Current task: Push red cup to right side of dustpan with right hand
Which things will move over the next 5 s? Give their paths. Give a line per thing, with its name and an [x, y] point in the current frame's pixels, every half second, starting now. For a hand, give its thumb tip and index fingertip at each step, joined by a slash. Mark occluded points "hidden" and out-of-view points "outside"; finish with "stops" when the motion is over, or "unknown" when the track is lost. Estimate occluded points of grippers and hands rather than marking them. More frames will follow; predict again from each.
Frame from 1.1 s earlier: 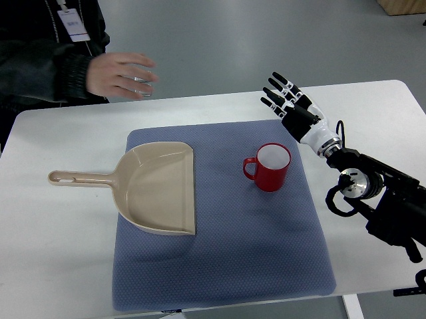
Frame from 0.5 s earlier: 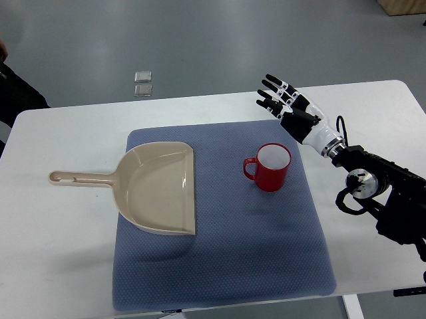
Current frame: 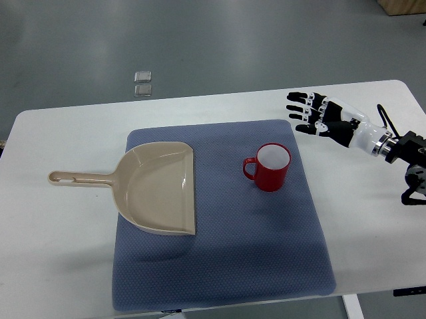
red cup: [270, 167] [270, 167] [270, 167] [270, 167] [264, 169] [255, 171] [240, 174] [222, 177] [213, 180] [211, 182] [215, 182]
black and white robot hand (right): [296, 128]/[288, 97] [313, 147]/[303, 113] [298, 166]/[288, 131] [280, 177]/[271, 141] [264, 178]/[257, 141] [248, 178]/[243, 141] [229, 180]/[225, 144] [213, 182]/[208, 145] [205, 184]/[200, 146] [202, 184]/[197, 146] [204, 179]/[199, 141]

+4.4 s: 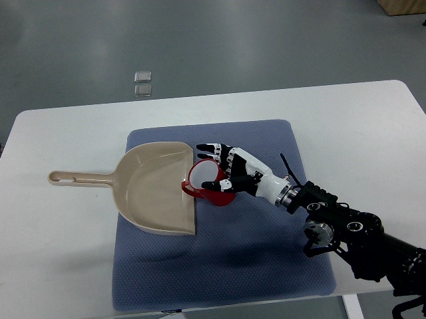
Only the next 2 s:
red cup: [210, 182] [214, 182] [218, 182] stops
black and white robot hand (right): [202, 185]/[196, 147] [204, 180]/[199, 142] [206, 175]/[201, 137] [222, 154]/[219, 122] [256, 109]/[258, 92]

